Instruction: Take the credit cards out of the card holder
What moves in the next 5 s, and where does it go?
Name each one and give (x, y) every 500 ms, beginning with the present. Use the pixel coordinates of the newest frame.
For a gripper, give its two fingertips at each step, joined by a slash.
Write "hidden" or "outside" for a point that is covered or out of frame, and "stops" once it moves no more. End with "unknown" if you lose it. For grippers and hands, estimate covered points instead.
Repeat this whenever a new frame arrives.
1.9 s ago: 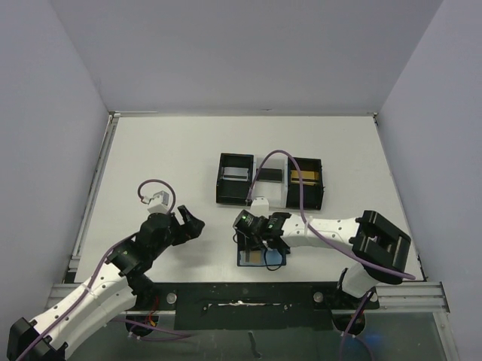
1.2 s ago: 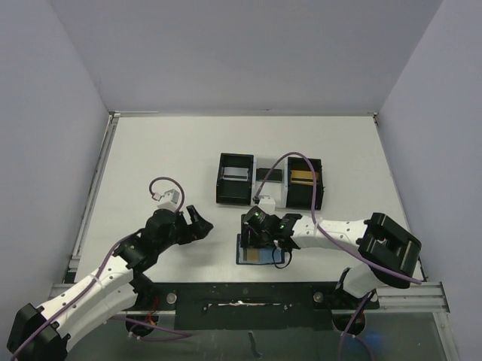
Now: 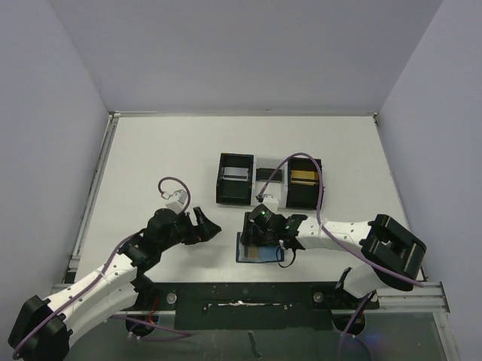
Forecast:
left gripper: (221, 229)/(210, 240) (226, 231)/(213, 240) (223, 228)/(211, 239) (221, 226)/(210, 238) (221, 227)/(210, 238) (222, 228)/(211, 239) (228, 232)/(216, 241) (242, 243)/(233, 249) (246, 246)/(239, 251) (247, 246)/(241, 251) (249, 245)/(243, 250)
right gripper: (242, 242)/(249, 245) (241, 242)/(248, 245) (239, 244)/(246, 246) (239, 244)/(247, 245) (237, 244)/(246, 246) (239, 243)/(247, 245) (243, 240)/(250, 243) (244, 239)/(251, 243) (243, 238)/(252, 243) (242, 236)/(255, 241) (243, 233)/(262, 239)

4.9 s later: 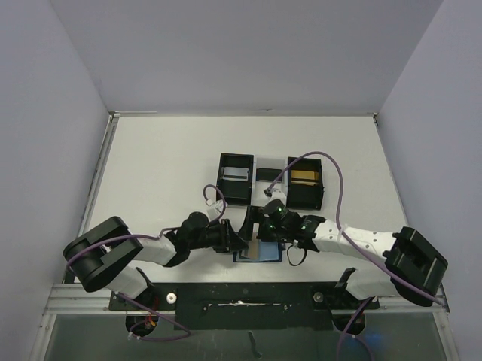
gold credit card: (252, 247) (253, 245) (260, 245) (266, 247) stops
left gripper: (248, 245)/(242, 250) (252, 242)/(246, 247) (263, 241)/(257, 246) (270, 243)/(263, 247) (265, 242)/(257, 247) (264, 242)/(256, 246) (262, 244)/(254, 249) stops
right gripper: (240, 234)/(258, 239) (253, 228)/(274, 239) (264, 223)/(283, 236) (268, 227)/(283, 237) (269, 238)/(279, 245) stops

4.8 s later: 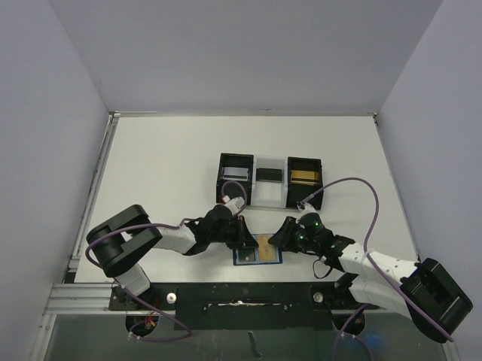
gold credit card: (266, 248) (266, 248) (266, 248) (266, 248) (263, 249) (262, 250) (260, 250) (259, 250) stops
right gripper: (268, 241)/(278, 247) (269, 241)/(278, 248) (269, 242)/(278, 248) (268, 242)/(277, 249) (267, 243)/(277, 250) (264, 244)/(274, 250) (264, 245)/(273, 251) (264, 246)/(273, 251) (261, 246)/(271, 251) (260, 242)/(270, 249) (256, 245)/(267, 250)

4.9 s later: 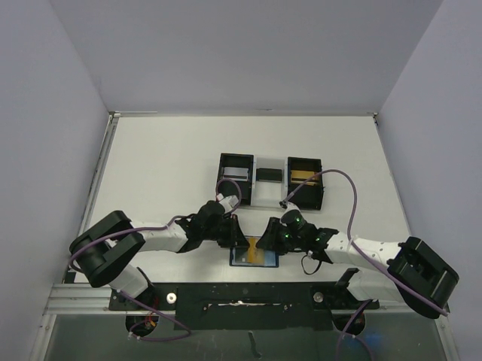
gold credit card: (255, 250) (255, 250) (256, 250) (252, 249) (240, 243) (228, 233) (229, 230) (237, 227) (242, 227) stops
left gripper: (249, 245)/(247, 248) (253, 242)/(248, 246) (255, 244)/(251, 248) (251, 247)/(248, 249) (239, 239)/(236, 242) (226, 231)/(224, 234) (227, 229)/(225, 232) (235, 225)/(233, 228) (240, 225)/(239, 228) (243, 227)/(241, 229) (244, 228)/(242, 231)
right gripper: (256, 245)/(267, 250) (257, 245)/(267, 250) (256, 245)/(267, 250) (255, 245)/(266, 250) (258, 245)/(267, 250) (245, 242)/(254, 246) (248, 234)/(259, 241) (259, 217)/(276, 232) (252, 224)/(272, 237) (248, 229)/(262, 236) (247, 229)/(252, 232)

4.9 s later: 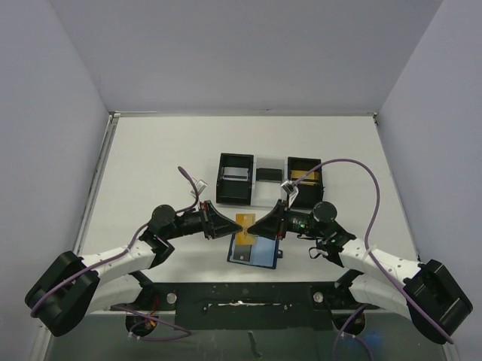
gold credit card: (246, 229) (247, 229) (287, 196) (298, 181) (300, 178) (301, 178) hidden hidden hidden hidden hidden
left gripper: (243, 228)/(242, 230) (245, 229)/(242, 234) (228, 210)/(219, 220) (198, 194)/(193, 205) (186, 190)/(183, 200) (189, 194)/(186, 203) (190, 194)/(186, 204) (191, 195)/(187, 205) stops
right gripper: (247, 229)/(252, 232) (248, 229)/(252, 232) (286, 198)/(290, 202) (300, 183)/(303, 188) (303, 179)/(306, 183) (302, 179)/(305, 182) (299, 179)/(302, 183) (298, 180)/(301, 183) (297, 180)/(300, 183) (296, 179)/(300, 184) (292, 180)/(298, 188)

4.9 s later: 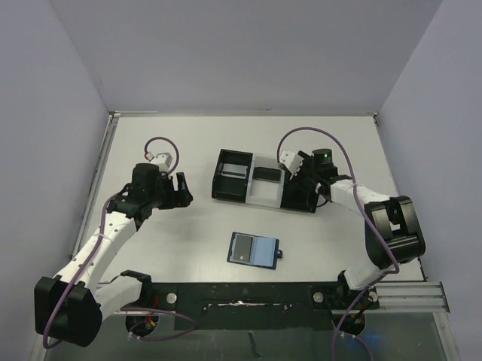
left gripper: (193, 197)/(188, 206) (194, 198)/(189, 207) (196, 198)/(189, 207) (196, 198)/(190, 207) (196, 199)/(190, 207) (195, 198)/(189, 207) (191, 195)/(183, 204) (186, 191)/(178, 202) (197, 198)/(187, 206) (220, 216)/(210, 221) (234, 232)/(225, 235)
right gripper: (294, 177)/(299, 184) (285, 189)/(295, 199) (269, 207)/(286, 219) (268, 209)/(284, 219) (274, 205)/(287, 211) (273, 205)/(285, 210) (260, 216)/(274, 223) (246, 227)/(264, 236) (246, 236)/(262, 245) (247, 242)/(258, 249) (246, 245)/(256, 251)

